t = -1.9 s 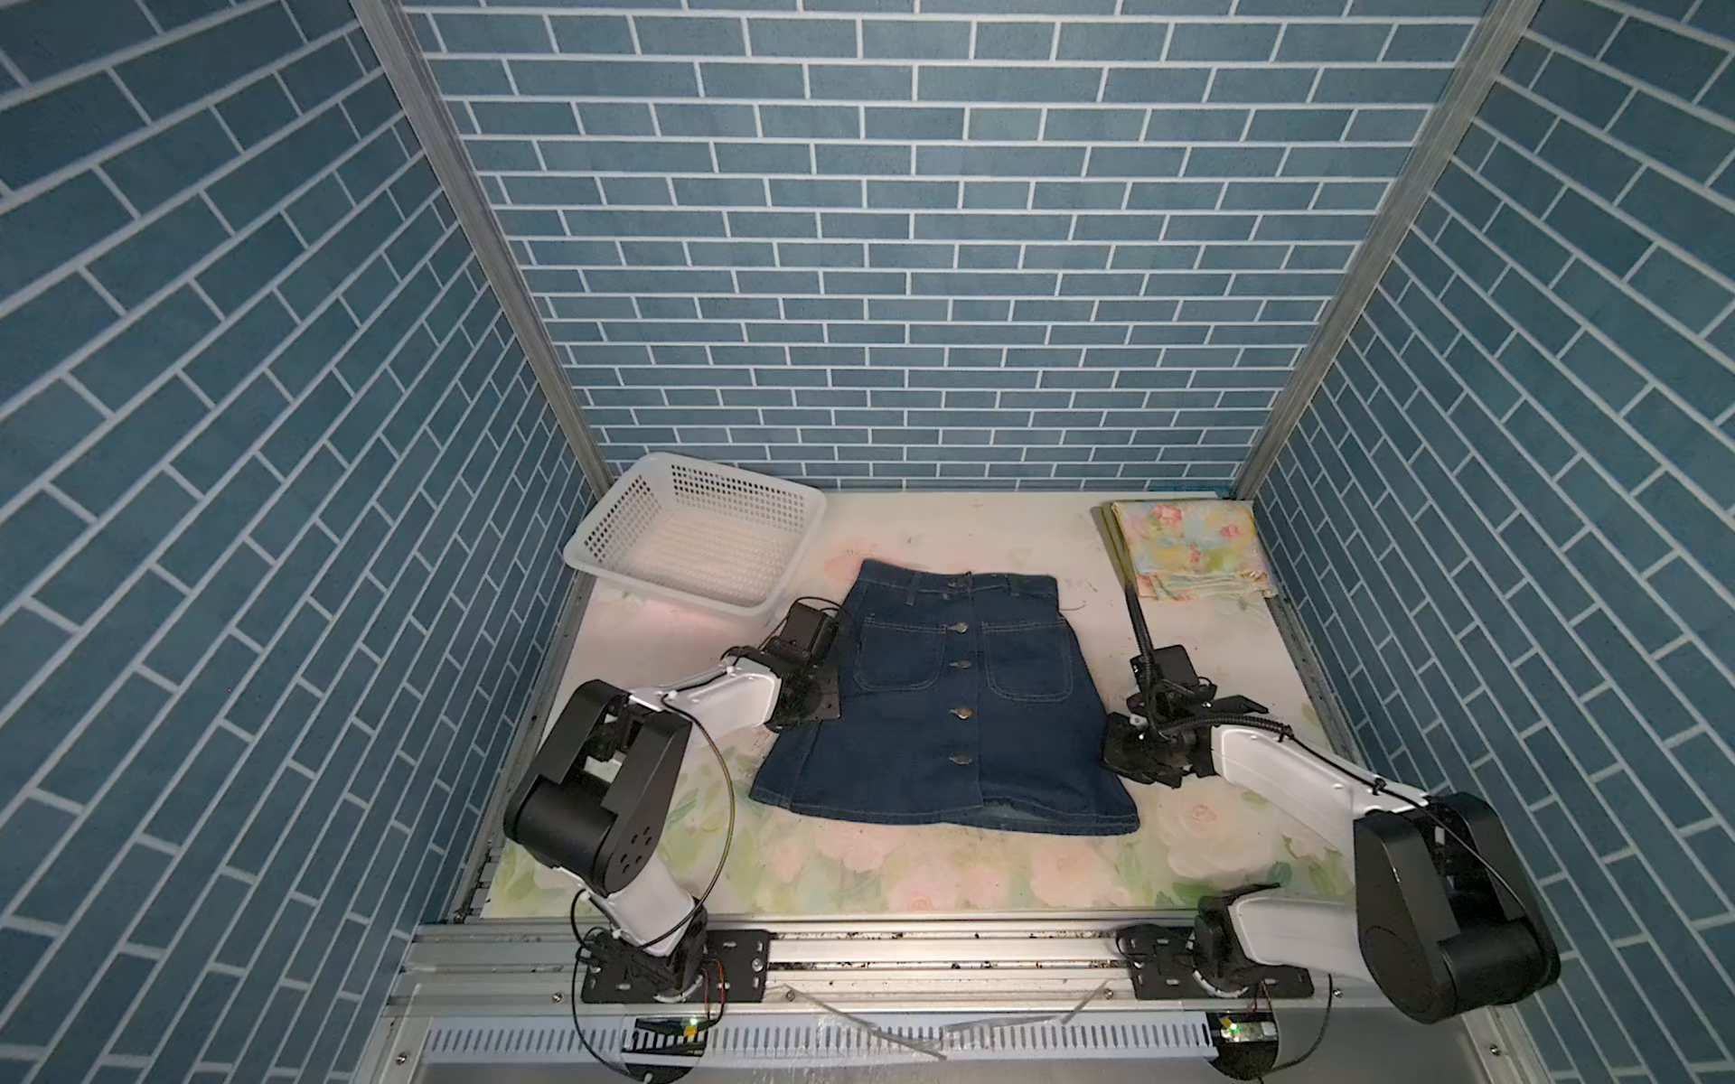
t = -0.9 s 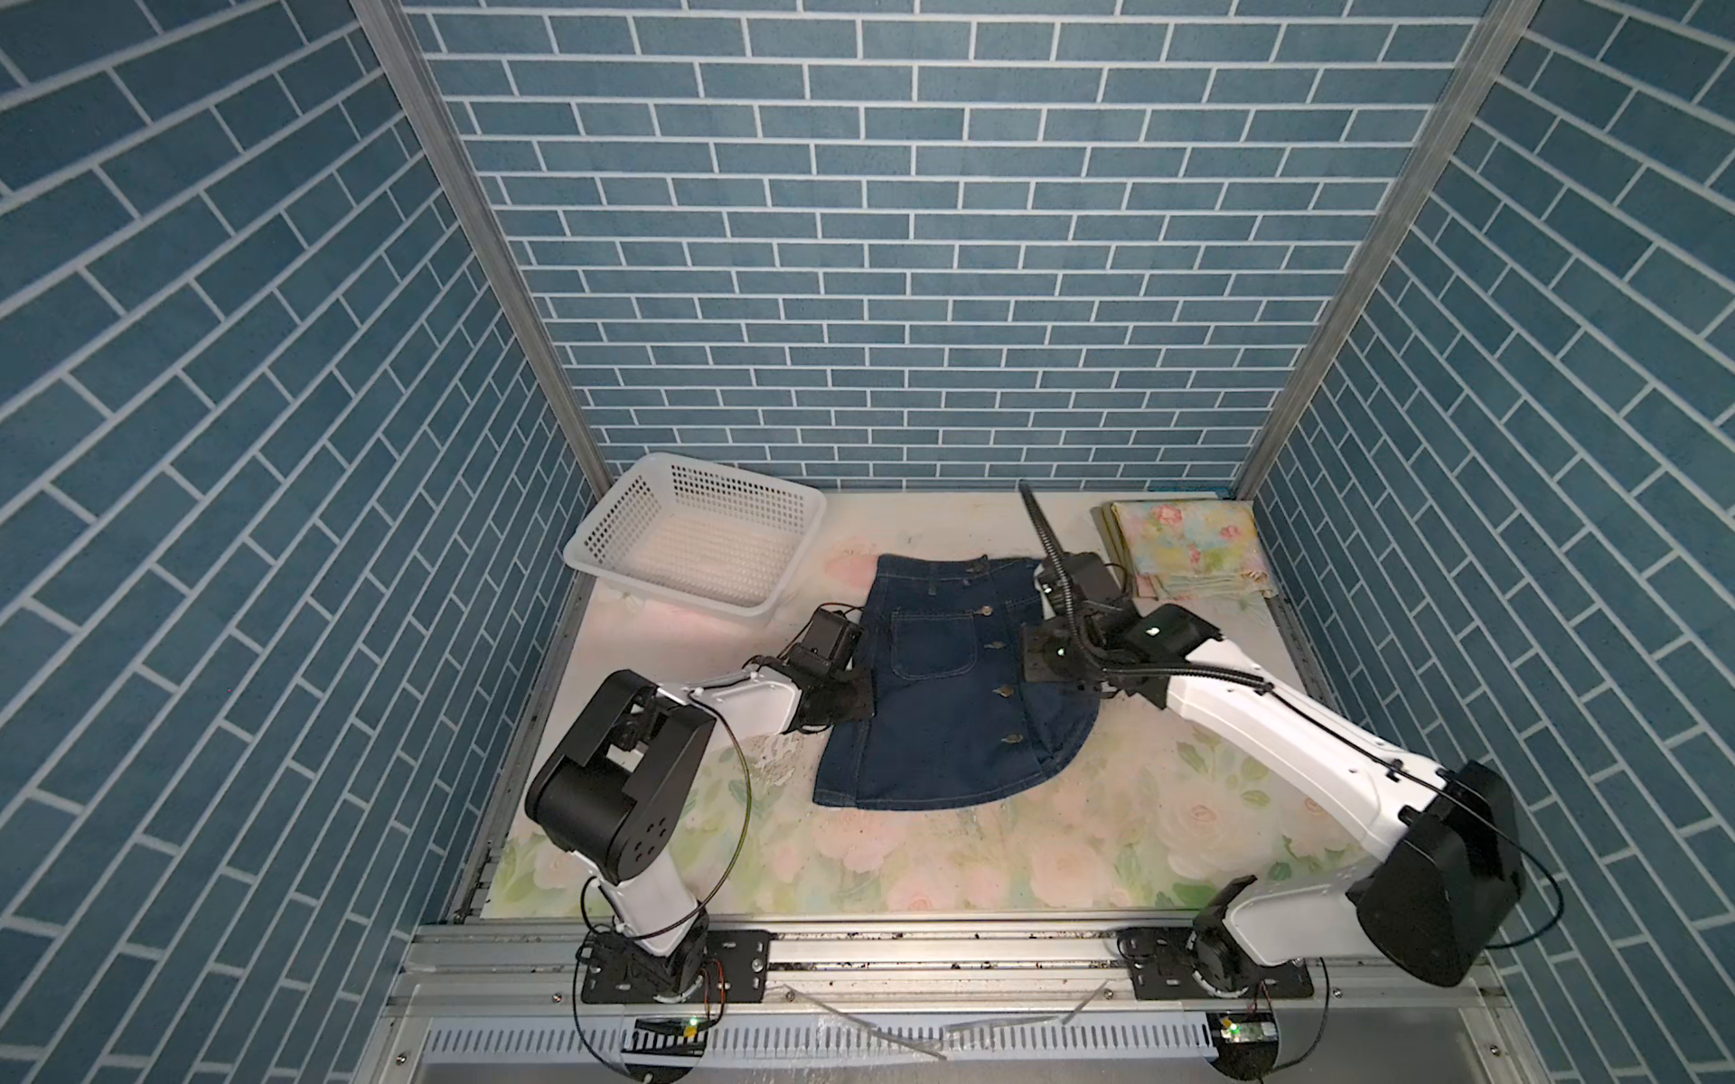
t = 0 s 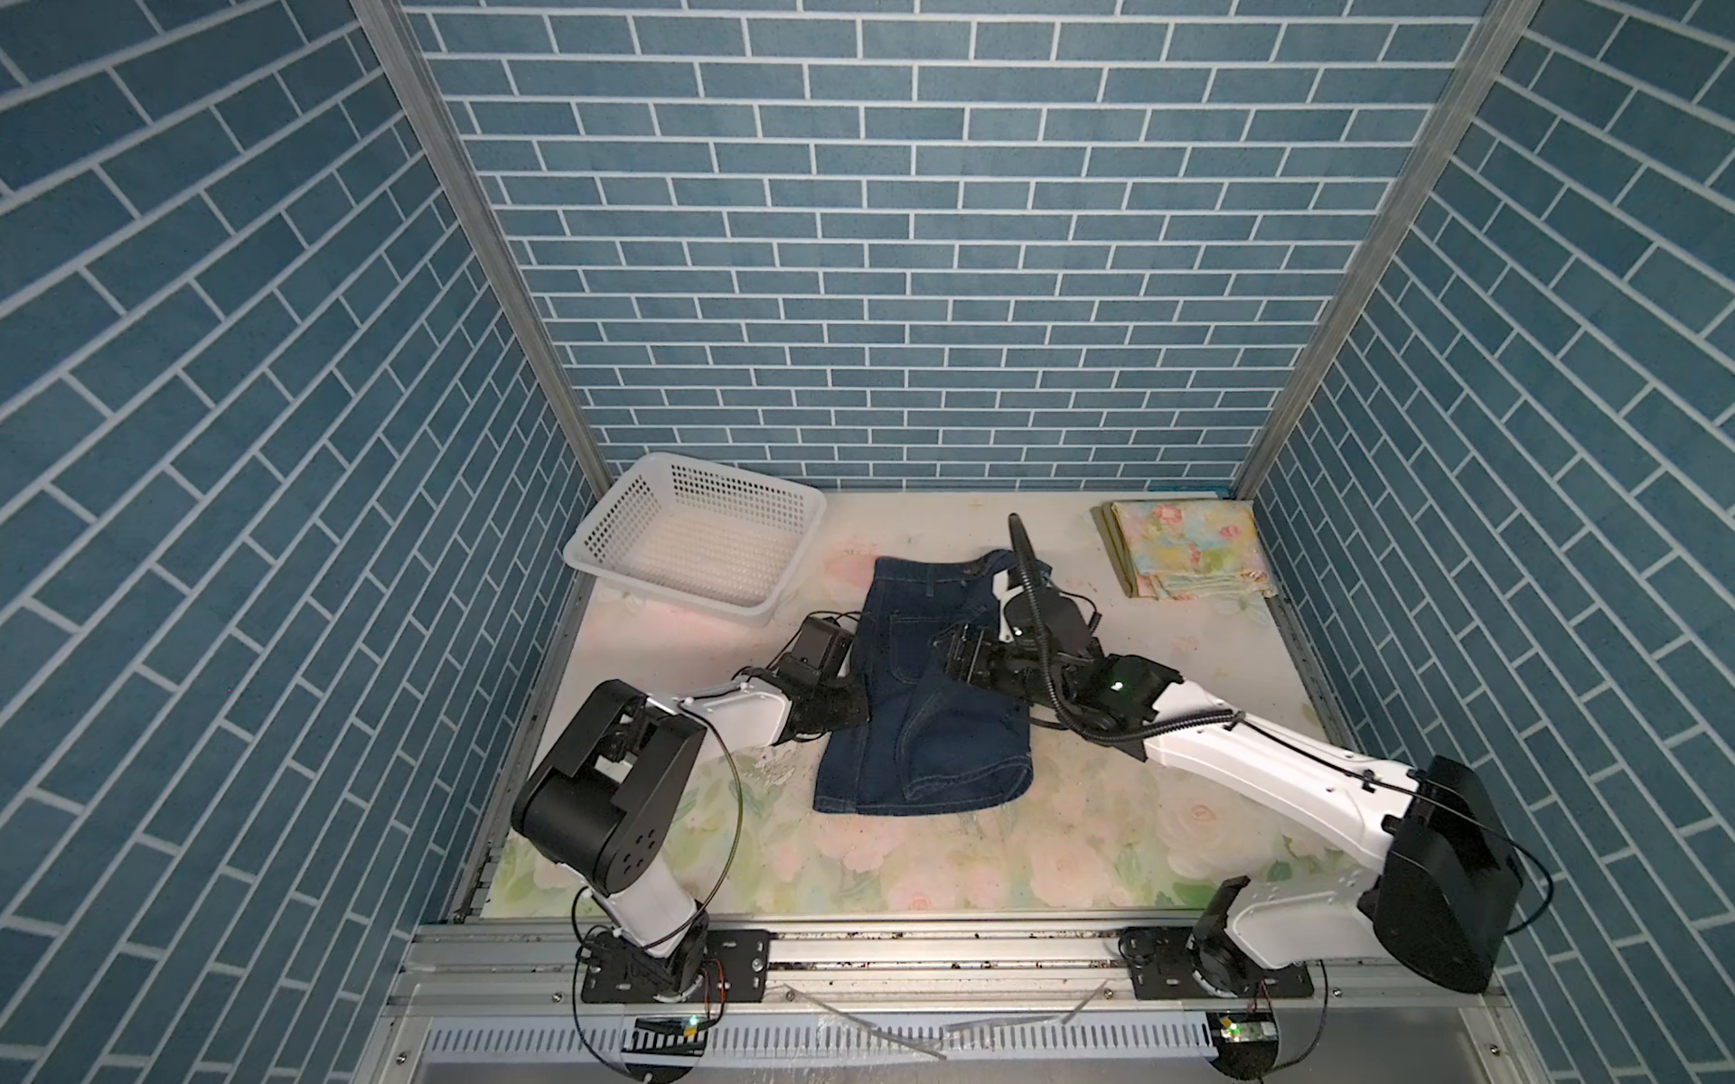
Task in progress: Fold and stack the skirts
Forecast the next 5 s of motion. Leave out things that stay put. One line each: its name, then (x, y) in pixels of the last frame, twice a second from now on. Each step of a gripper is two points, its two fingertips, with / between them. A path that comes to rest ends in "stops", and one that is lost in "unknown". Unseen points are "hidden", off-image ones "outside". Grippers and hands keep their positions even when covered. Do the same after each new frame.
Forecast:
blue denim skirt: (935, 686) (970, 690) (1022, 696) (1048, 701) (1042, 709) (1030, 711) (1025, 710) (1027, 692) (1016, 677) stops
robot's left gripper: (863, 707)/(864, 706) (937, 723)/(940, 723) (952, 757)/(987, 761) (903, 736)/(939, 735) (855, 707)/(894, 702) (875, 642)/(918, 641) (900, 597)/(943, 601) (915, 604)/(917, 604) (848, 662)/(885, 661) (839, 641)/(887, 638) (876, 636)/(879, 636)
robot's right gripper: (932, 641)/(973, 655) (1062, 610)/(1112, 636) (1029, 586)/(1078, 597) (1003, 565)/(1005, 565) (918, 619)/(964, 610) (1083, 664)/(1138, 681) (1103, 731)/(1153, 756) (1094, 655)/(1096, 656) (1079, 608)/(1113, 620) (1090, 635)/(1126, 650) (1103, 647)/(1105, 648)

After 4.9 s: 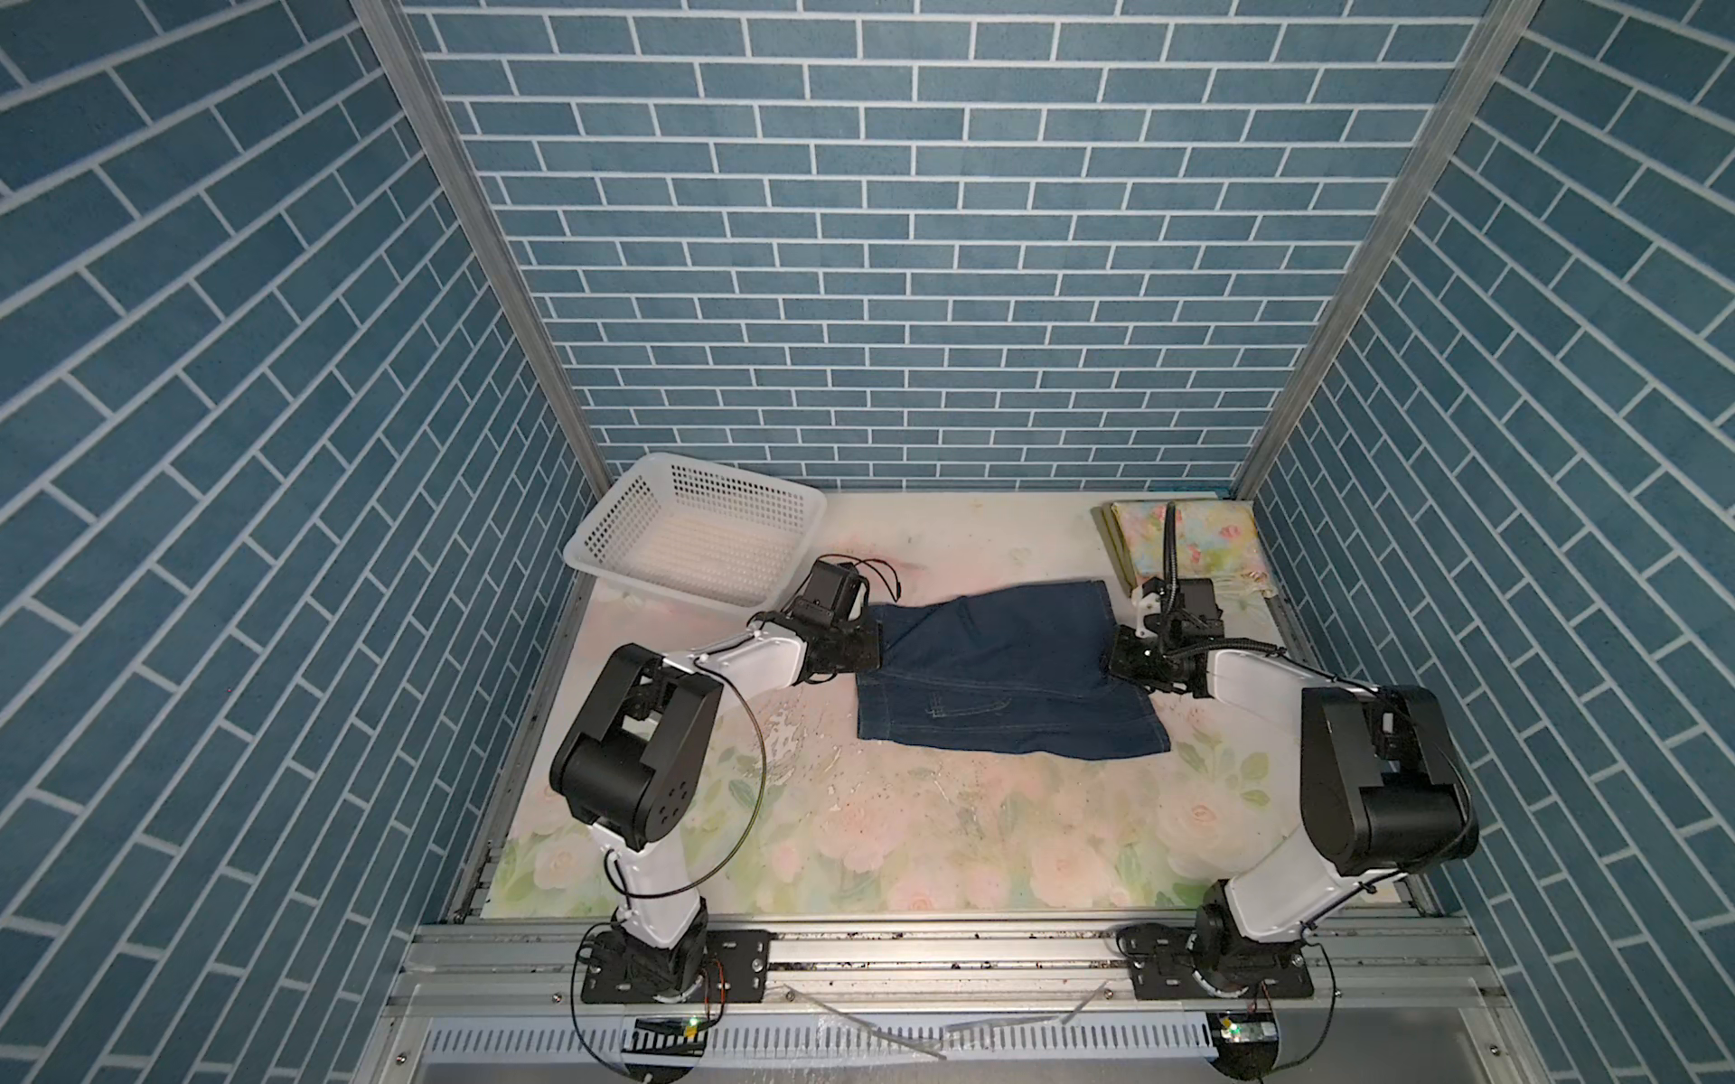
blue denim skirt: (1014, 675) (1016, 678) (1018, 682) (1019, 686) (1019, 687) (1017, 690) (1017, 691) (1017, 691) (984, 696) (948, 695) (952, 700)
robot's left gripper: (873, 649)/(874, 649) (879, 590)/(882, 589) (867, 697)/(870, 696) (883, 711)/(886, 710) (877, 724)/(879, 723) (864, 713)/(909, 708) (839, 707)/(897, 701) (867, 689)/(893, 687) (844, 702)/(850, 702) (823, 645)/(830, 647) (931, 671)/(937, 673)
robot's right gripper: (1101, 656)/(1103, 657) (1139, 585)/(1141, 586) (1136, 706)/(1137, 706) (1146, 713)/(1148, 714) (1153, 724)/(1155, 725) (1147, 684)/(1190, 713) (1130, 678)/(1169, 707) (1123, 676)/(1159, 704) (1093, 675)/(1131, 698) (1020, 692)/(1029, 697) (997, 686)/(1002, 690)

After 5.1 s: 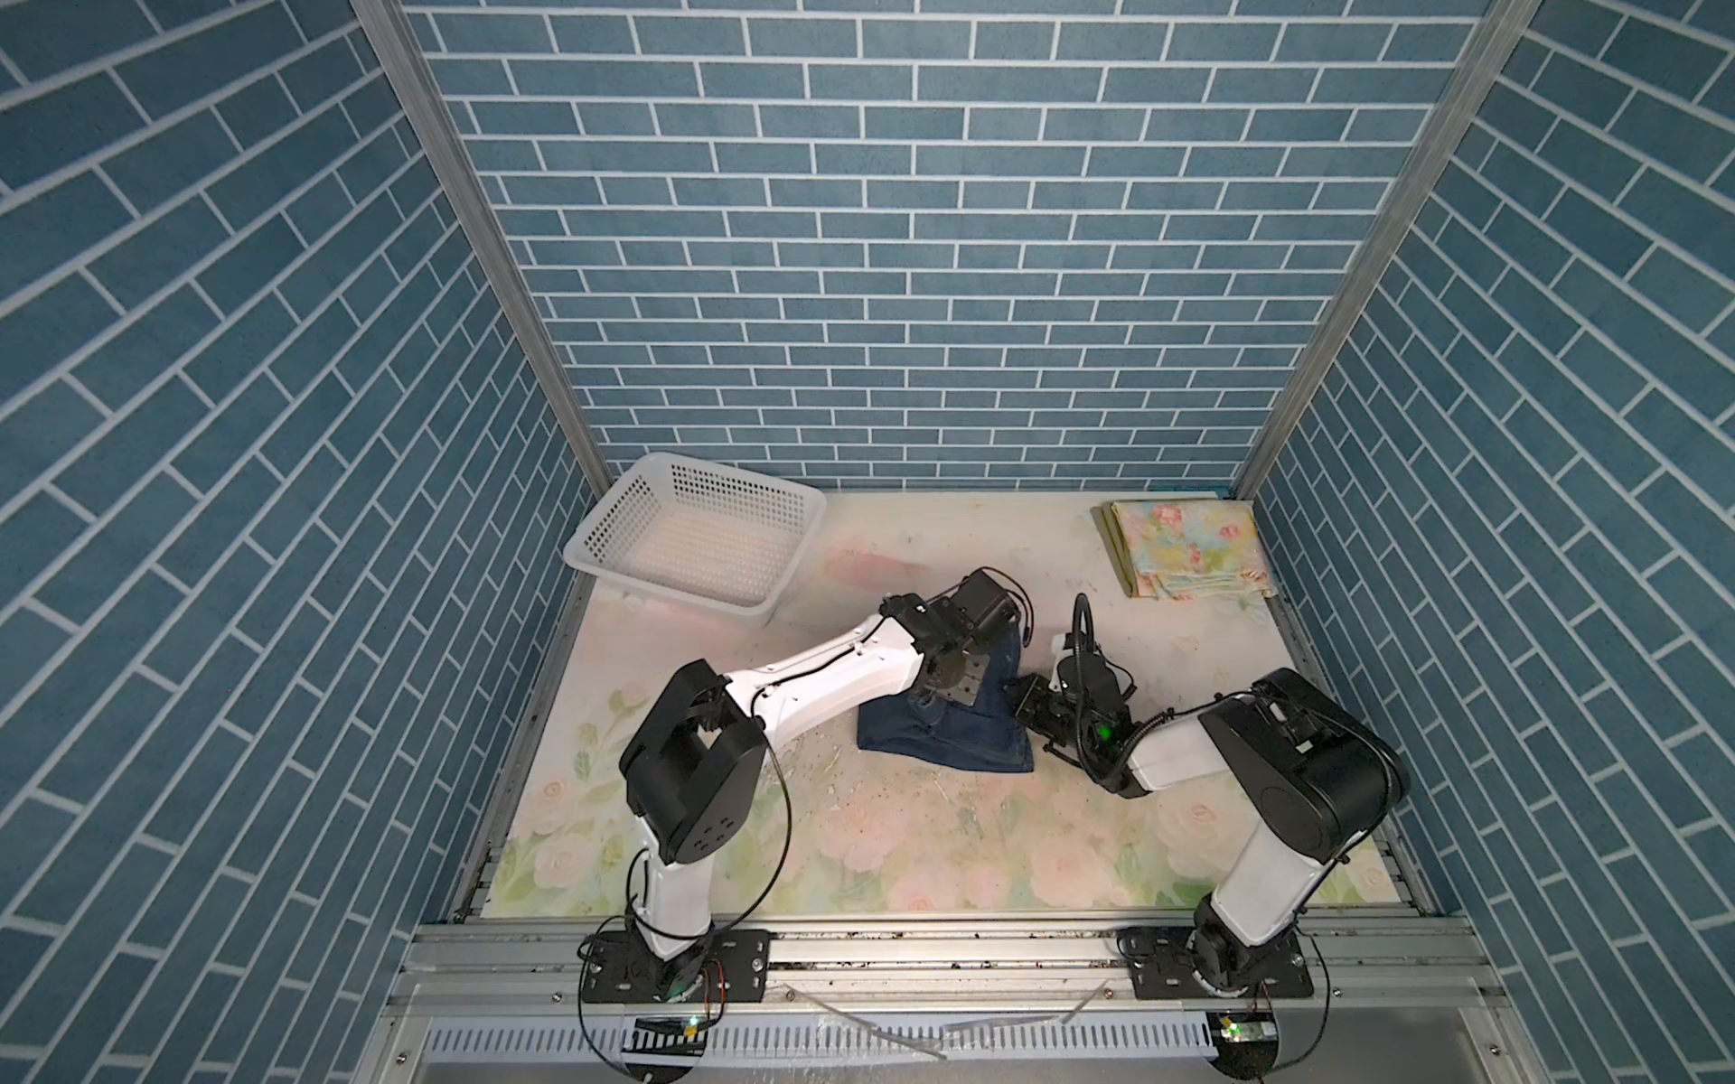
blue denim skirt: (954, 702) (954, 705) (951, 699) (952, 699) (953, 697) (978, 666) (1051, 580) (1137, 506) (1172, 514) (1179, 537) (1185, 539)
robot's left gripper: (946, 674)/(953, 677) (959, 670)/(1024, 684) (893, 610)/(958, 616) (881, 663)/(940, 674) (883, 671)/(942, 683) (877, 635)/(938, 642) (865, 663)/(923, 667) (885, 664)/(939, 666) (890, 661)/(944, 663) (874, 655)/(932, 658) (724, 594)/(801, 587)
robot's right gripper: (1000, 688)/(1006, 692) (1017, 690)/(1036, 705) (1044, 689)/(1086, 708) (988, 674)/(1032, 687) (965, 649)/(994, 654) (980, 647)/(986, 648) (1053, 526)/(1063, 528) (1180, 439)/(1188, 448) (1246, 459)/(1245, 470) (1237, 521)/(1241, 579) (1220, 569)/(1276, 614)

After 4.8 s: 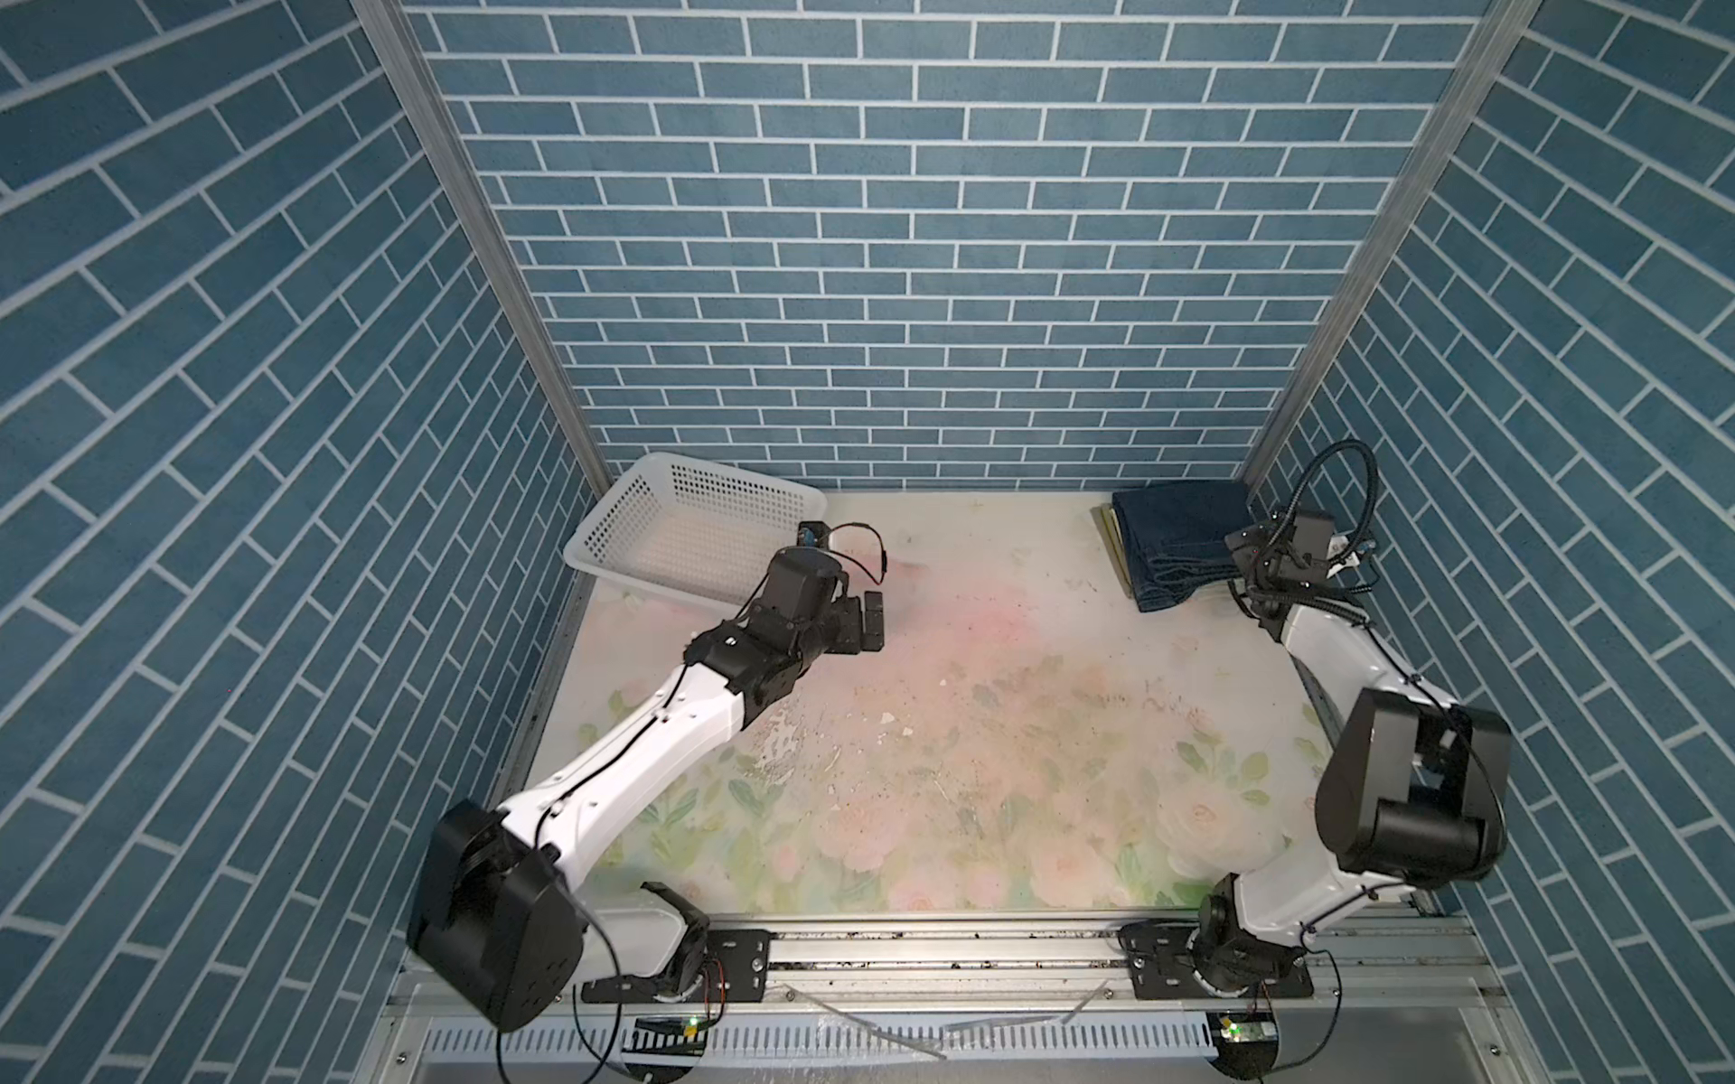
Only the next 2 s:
robot's left gripper: (811, 602)/(880, 605) (636, 646)/(711, 627) (657, 653)/(724, 644) (668, 642)/(736, 639) (669, 641)/(736, 638)
robot's right gripper: (1252, 536)/(1284, 594) (1192, 644)/(1257, 674) (1181, 656)/(1248, 677) (1163, 653)/(1229, 667) (1159, 636)/(1224, 648)

